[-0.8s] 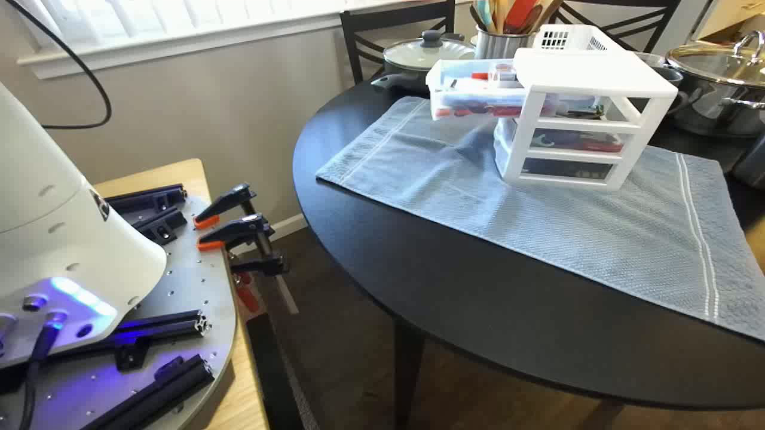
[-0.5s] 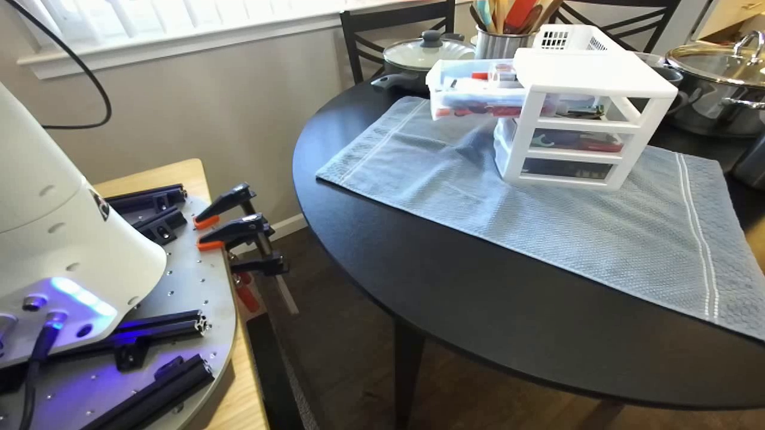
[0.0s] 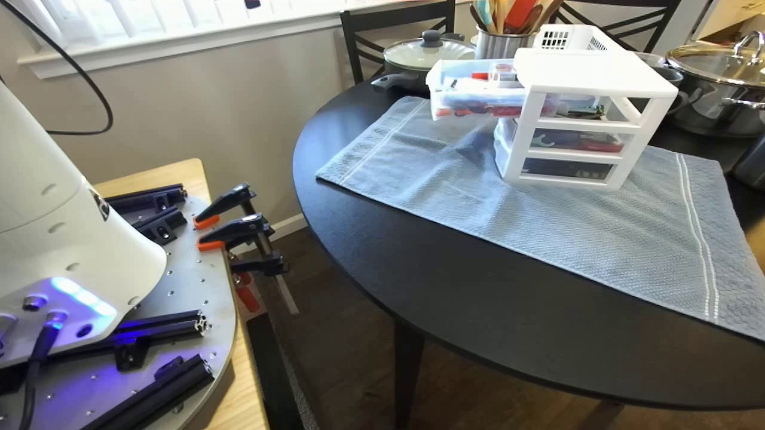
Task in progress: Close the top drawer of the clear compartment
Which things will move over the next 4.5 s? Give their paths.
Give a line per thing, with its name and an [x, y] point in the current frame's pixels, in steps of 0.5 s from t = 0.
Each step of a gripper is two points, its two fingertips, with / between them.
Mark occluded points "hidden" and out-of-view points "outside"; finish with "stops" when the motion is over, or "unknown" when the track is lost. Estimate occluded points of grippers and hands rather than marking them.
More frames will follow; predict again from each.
clear plastic drawer: [498, 90] [498, 90] [498, 90] [498, 90] [499, 90] [505, 91] [534, 92] [557, 93] [570, 93] [573, 93]
black robot gripper: [218, 1]/[253, 7] [277, 36]/[313, 42] [319, 63]/[348, 69] [358, 71]/[373, 74] [395, 79]/[399, 80] [425, 88]/[429, 89] [452, 93]/[456, 95] [473, 100]/[478, 101] [484, 102]/[489, 103] [464, 93]/[469, 93]

